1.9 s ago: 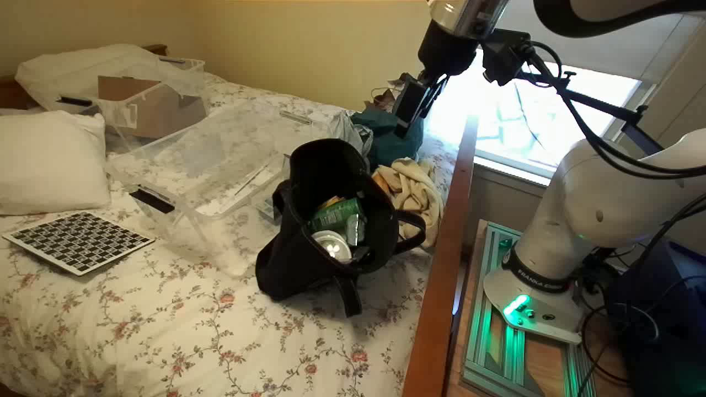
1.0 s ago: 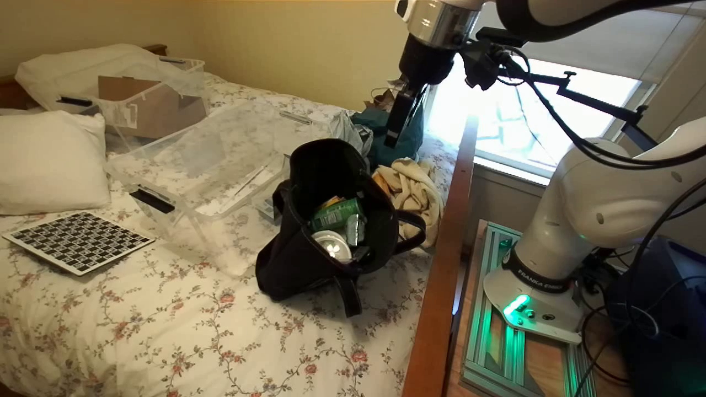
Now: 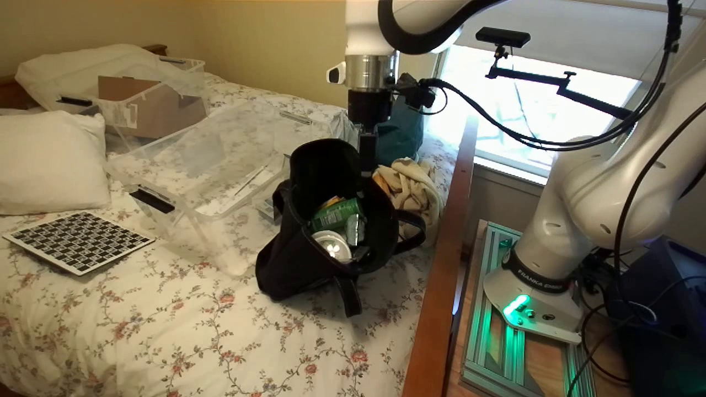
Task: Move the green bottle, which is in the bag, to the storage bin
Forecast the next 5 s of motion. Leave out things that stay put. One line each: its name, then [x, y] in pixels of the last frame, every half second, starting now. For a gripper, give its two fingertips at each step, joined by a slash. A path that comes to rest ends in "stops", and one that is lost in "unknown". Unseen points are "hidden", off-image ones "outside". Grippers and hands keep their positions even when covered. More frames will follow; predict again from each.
gripper: [367, 170]/[366, 186] [363, 173]/[362, 188] [363, 175]/[362, 191] [362, 192]/[363, 214] [342, 206]/[341, 230] [335, 216]/[333, 243] [334, 211]/[330, 237] [332, 209]/[328, 236] [331, 198]/[335, 225] [328, 195]/[335, 221] [330, 193]/[339, 218]

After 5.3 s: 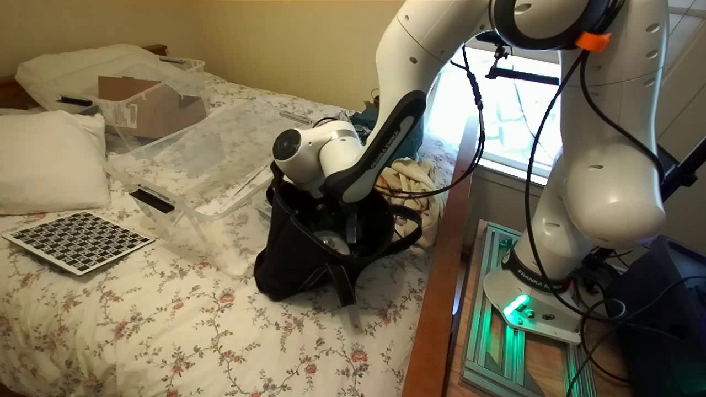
green bottle: [335, 216] [337, 213] [338, 210] [340, 206] [349, 191] [357, 175] [360, 159] [332, 133] [304, 107] [271, 109] [263, 111]
gripper: [333, 195]/[341, 219] [337, 201]/[342, 216] [341, 199]/[345, 211] [353, 196]/[354, 209] [365, 192]/[365, 205] [377, 176]/[374, 189] [380, 153]/[374, 166] [369, 125]/[362, 137] [323, 103]/[316, 116] [291, 106]/[283, 118] [288, 109]/[280, 120]

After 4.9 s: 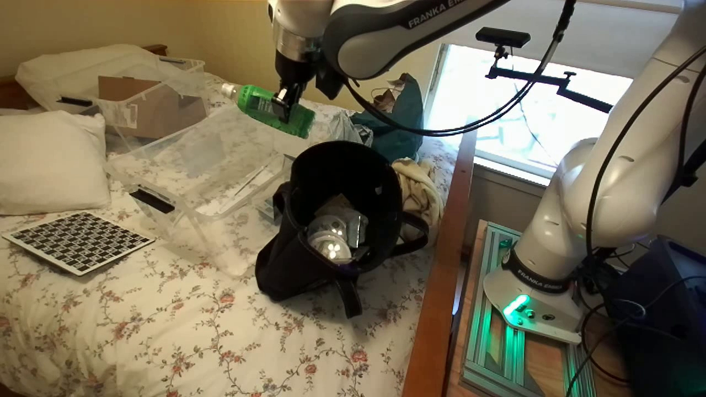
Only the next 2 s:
green bottle: [271, 110] [240, 114] [234, 153] [230, 193] [226, 234]
gripper: [292, 107]/[283, 119] [262, 111]/[253, 123] [250, 133]/[241, 146] [256, 137]/[243, 157] [259, 125]/[242, 150]

